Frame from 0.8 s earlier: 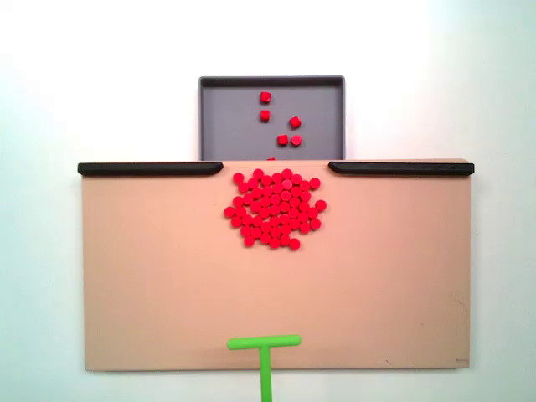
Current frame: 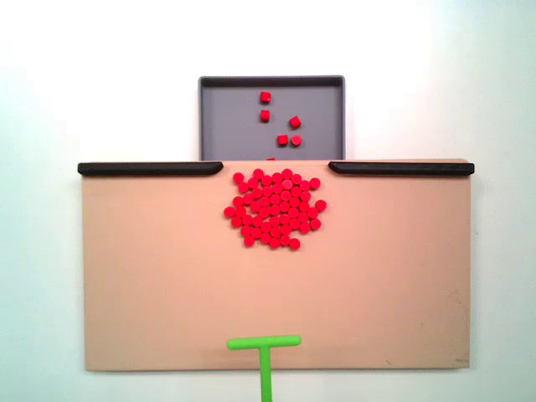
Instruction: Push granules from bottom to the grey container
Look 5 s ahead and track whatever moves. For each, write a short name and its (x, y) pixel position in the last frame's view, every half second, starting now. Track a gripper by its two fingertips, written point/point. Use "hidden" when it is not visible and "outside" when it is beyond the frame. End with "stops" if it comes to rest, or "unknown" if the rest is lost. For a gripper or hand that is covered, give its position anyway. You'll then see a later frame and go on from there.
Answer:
green T-shaped pusher with brown handle: (266, 391) (267, 391) (267, 391) (268, 389) (273, 380) (278, 372) (281, 341) (282, 315) (283, 299) (282, 280) (283, 265)
pile of red granules: (275, 209) (275, 209) (275, 209) (275, 209) (275, 209) (275, 209) (275, 209) (275, 209) (275, 207) (276, 202) (276, 193)
black robot gripper: outside outside outside outside outside outside outside (271, 347)/(299, 346) (272, 330)/(299, 329) (271, 310)/(298, 309) (271, 294)/(298, 293)

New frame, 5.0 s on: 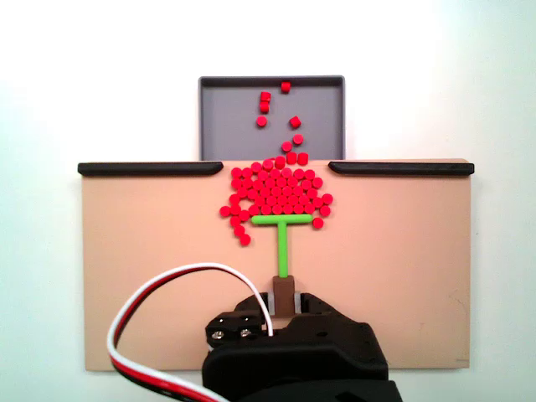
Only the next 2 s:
green T-shaped pusher with brown handle: (283, 265) (282, 259) (277, 291) (277, 389) (247, 394)
black robot gripper: (271, 294)/(298, 293) (271, 288)/(297, 287) (264, 325)/(295, 324) outside outside

